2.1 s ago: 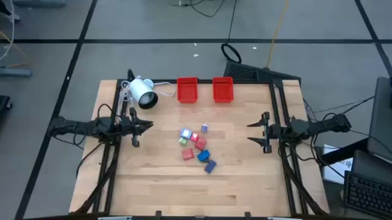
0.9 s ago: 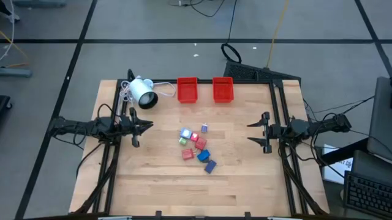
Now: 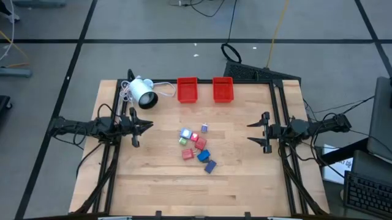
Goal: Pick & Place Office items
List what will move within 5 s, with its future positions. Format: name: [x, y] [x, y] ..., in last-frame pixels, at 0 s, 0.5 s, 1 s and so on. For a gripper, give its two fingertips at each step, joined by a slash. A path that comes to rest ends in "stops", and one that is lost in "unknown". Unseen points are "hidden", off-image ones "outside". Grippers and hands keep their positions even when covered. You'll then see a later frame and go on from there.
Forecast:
robot's right gripper: [246, 139]/[246, 128] [246, 139]/[246, 128] [246, 139]/[246, 128] [246, 139]/[246, 128] [246, 139]/[246, 128] [246, 139]/[246, 128] [246, 139]/[246, 128] [252, 133]/[250, 123] [248, 125]/[249, 116] [216, 148]/[218, 134] [208, 159]/[207, 146]

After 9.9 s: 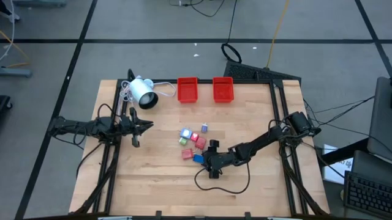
bright blue block: [198, 159] [198, 159] [198, 159] [198, 159] [198, 159] [199, 160] [199, 160] [200, 160] [200, 160] [205, 157] [211, 152]
robot's right gripper: [201, 164]/[201, 155] [201, 164]/[201, 156] [201, 164]/[201, 156] [201, 164]/[201, 157] [201, 164]/[201, 157] [201, 164]/[201, 157] [201, 164]/[201, 157] [202, 164]/[202, 157] [203, 165]/[203, 158] [207, 163]/[206, 155] [213, 157]/[213, 149]

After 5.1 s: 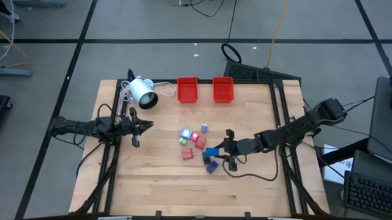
bright blue block: [212, 152] [216, 148] [219, 145] [219, 143] [219, 140] [219, 136] [220, 126] [220, 117] [222, 108] [224, 97] [223, 89]
robot's right gripper: [215, 156]/[214, 149] [220, 151]/[220, 144] [220, 149]/[221, 142] [220, 147]/[221, 140] [220, 145]/[221, 138] [220, 142]/[222, 135] [220, 137]/[223, 130] [220, 125]/[223, 119] [222, 111]/[226, 106] [222, 102]/[227, 98] [224, 91]/[229, 88]

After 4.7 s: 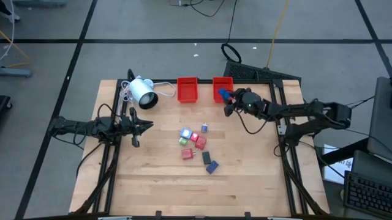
bright blue block: [224, 94] [223, 86] [223, 86] [222, 85] [222, 85] [222, 85] [223, 89] stops
robot's right gripper: [223, 96]/[227, 93] [221, 89]/[226, 86] [220, 86]/[225, 83] [220, 88]/[225, 85] [219, 89]/[224, 86] [219, 89]/[224, 86] [219, 89]/[224, 86] [215, 90]/[220, 87] [213, 91]/[217, 88] [206, 100]/[209, 95] [200, 117]/[201, 110]

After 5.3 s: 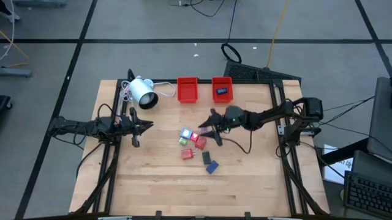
robot's right gripper: [199, 136]/[198, 129] [204, 170]/[200, 162] [212, 186]/[207, 178] [212, 173]/[209, 164] [213, 170]/[211, 162] [213, 169]/[211, 162] [213, 163]/[212, 155] [217, 169]/[215, 161] [218, 170]/[215, 162] [217, 171]/[214, 163] [211, 156]/[210, 149]

